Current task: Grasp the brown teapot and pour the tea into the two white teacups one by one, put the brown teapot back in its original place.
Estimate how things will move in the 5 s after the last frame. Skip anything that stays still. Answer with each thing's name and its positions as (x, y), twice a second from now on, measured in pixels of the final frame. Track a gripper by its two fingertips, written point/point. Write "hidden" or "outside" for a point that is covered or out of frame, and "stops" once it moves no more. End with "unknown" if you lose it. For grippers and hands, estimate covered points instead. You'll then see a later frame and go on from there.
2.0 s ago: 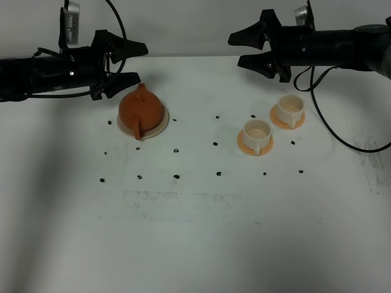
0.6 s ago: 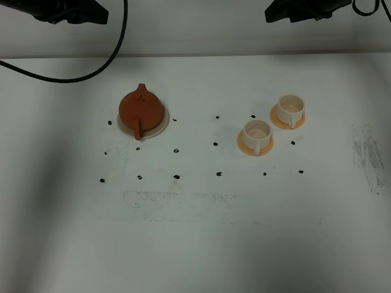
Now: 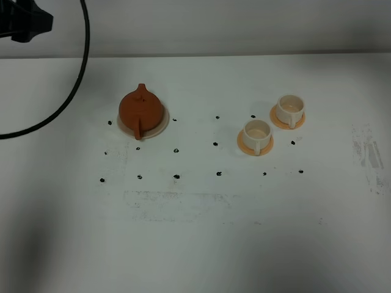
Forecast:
left gripper: (50, 27)/(26, 40) (17, 75)/(2, 82) (62, 92)/(48, 101) (105, 93)/(93, 106) (124, 99)/(111, 111) (136, 103)/(121, 113) (143, 109)/(120, 121) (146, 113)/(118, 126) (148, 115)/(122, 126) (149, 116)/(124, 126) (149, 117)/(124, 128)

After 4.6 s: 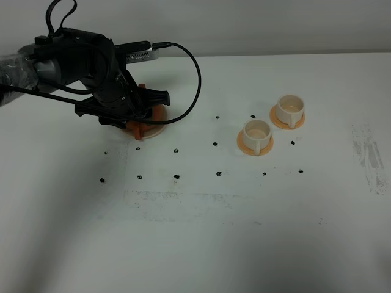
brown teapot: (141, 111) (141, 111) (141, 111) (141, 111) (141, 111) (141, 111) (141, 111) (142, 111) (142, 110) (147, 101) (180, 102)
left gripper: (149, 116)/(124, 126) (149, 118)/(124, 129) (149, 120)/(124, 131) (149, 119)/(125, 130) (150, 115)/(126, 126) (150, 118)/(126, 128) (147, 121)/(128, 128) (144, 123)/(130, 127) (141, 124)/(132, 125) (142, 117)/(134, 117) (167, 121)/(159, 118)

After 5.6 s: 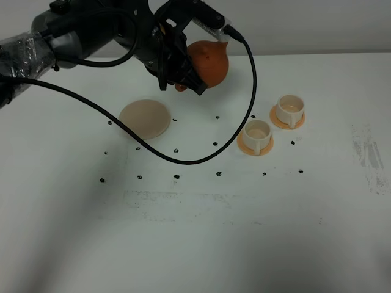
brown teapot: (205, 64) (212, 81) (215, 87) (219, 93) (223, 99) (225, 100) (224, 99) (225, 100) (225, 100) (224, 101) (228, 104)
left gripper: (186, 84)/(179, 80) (191, 95)/(185, 90) (194, 95)/(189, 88) (196, 95)/(194, 87) (200, 97)/(199, 89) (201, 96)/(202, 88) (201, 92)/(203, 85) (202, 92)/(204, 85) (202, 92)/(204, 85) (202, 92)/(205, 85) (205, 94)/(209, 87)

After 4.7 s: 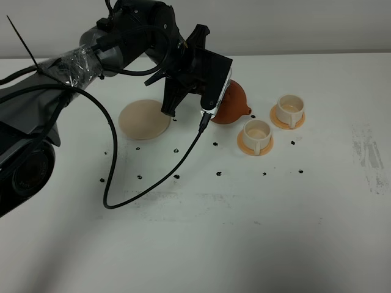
brown teapot: (224, 101) (230, 105) (235, 106) (229, 105) (225, 106) (227, 104) (230, 103) (233, 101) (236, 98) stops
left gripper: (202, 92)/(205, 85) (208, 95)/(212, 88) (212, 96)/(217, 89) (208, 93)/(213, 86) (205, 94)/(210, 87) (207, 92)/(213, 85) (210, 91)/(216, 84) (214, 88)/(220, 82) (217, 84)/(223, 78) stops

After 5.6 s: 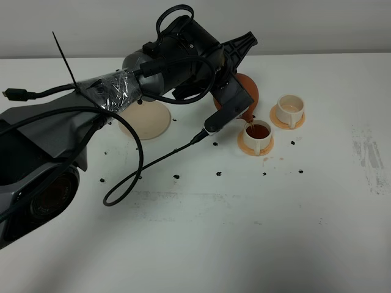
brown teapot: (236, 96) (239, 97) (233, 101) (222, 111) (211, 120) (202, 126) (204, 116) (219, 70) (241, 75) (257, 76) (261, 77)
left gripper: (219, 81)/(225, 76) (220, 82)/(227, 77) (213, 89)/(218, 82) (202, 107)/(203, 101) (191, 126)/(188, 120) (182, 139)/(176, 133) (184, 129)/(177, 123) (198, 83)/(192, 76) (220, 84)/(216, 77) (235, 80)/(233, 72) (239, 77)/(239, 69)

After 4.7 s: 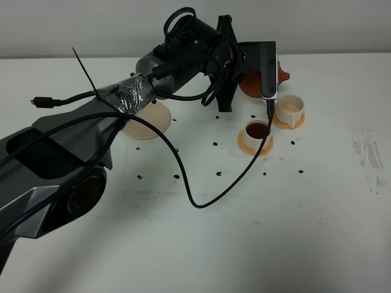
brown teapot: (261, 75) (261, 79) (261, 78) (263, 78) (265, 79) (268, 80) (268, 79) (267, 75) (265, 72) (268, 70) (270, 69)
left gripper: (238, 77)/(238, 69) (239, 77)/(239, 69) (239, 74)/(241, 67) (242, 72)/(245, 65) (245, 71)/(249, 64) (248, 71)/(252, 65) (249, 69)/(254, 62) (248, 64)/(253, 58) (248, 60)/(253, 54) (250, 57)/(256, 52) (253, 56)/(258, 51)

